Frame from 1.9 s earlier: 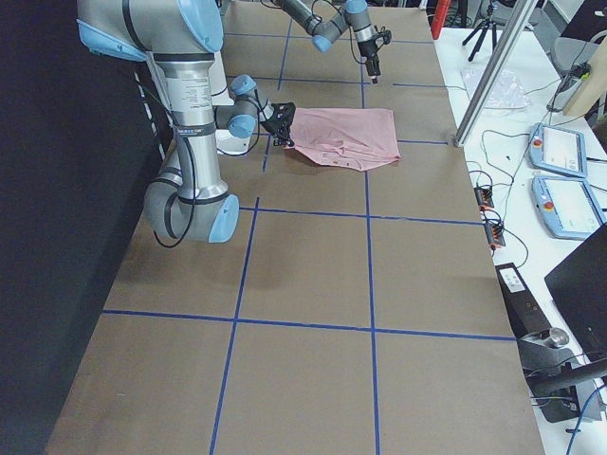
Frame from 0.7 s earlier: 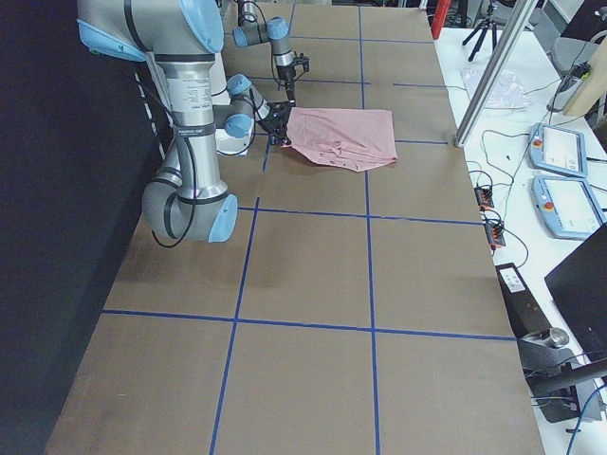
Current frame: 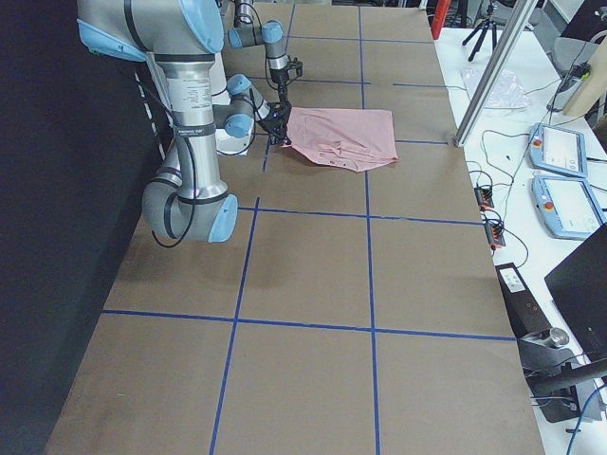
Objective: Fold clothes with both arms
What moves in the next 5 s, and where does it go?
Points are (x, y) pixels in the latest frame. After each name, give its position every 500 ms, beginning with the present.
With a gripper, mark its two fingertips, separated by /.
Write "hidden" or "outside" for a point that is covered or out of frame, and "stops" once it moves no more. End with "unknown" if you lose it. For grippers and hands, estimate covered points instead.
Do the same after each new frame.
pink cloth: (343, 136) (343, 136) (343, 136) (343, 136) (340, 136) (333, 135) (326, 134) (324, 134) (328, 135) (332, 136) (334, 136)
robot's left gripper: (287, 106)/(286, 112) (282, 108)/(282, 113) (281, 109)/(280, 114) (281, 110)/(280, 113) (280, 111)/(280, 111) (272, 93)/(272, 93) (268, 73)/(268, 73) (302, 77)/(302, 77) (344, 84)/(344, 86) (375, 79)/(373, 89) (374, 71)/(369, 82)
robot's right gripper: (290, 144)/(290, 144) (290, 144)/(290, 144) (290, 144)/(290, 144) (290, 144)/(290, 144) (290, 144)/(290, 144) (285, 133)/(285, 133) (281, 123)/(281, 123) (306, 127)/(306, 128) (349, 134)/(349, 135) (391, 145)/(389, 157) (395, 147)/(395, 162)

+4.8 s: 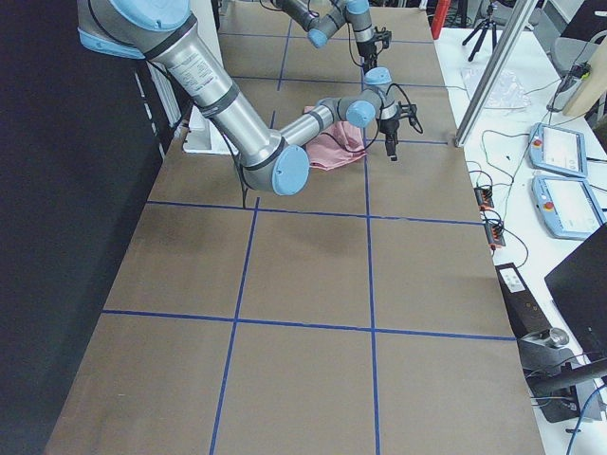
robot's left gripper: (375, 74)/(371, 85) (370, 65)/(366, 76) (374, 29)/(365, 41) outside outside outside outside outside outside outside outside
robot's right gripper: (395, 145)/(394, 160) (395, 150)/(397, 167) (397, 176)/(405, 196) (391, 236)/(405, 263) (349, 293)/(356, 326) (324, 305)/(326, 339) (319, 302)/(320, 336) (316, 301)/(317, 335) (307, 308)/(307, 342) stops

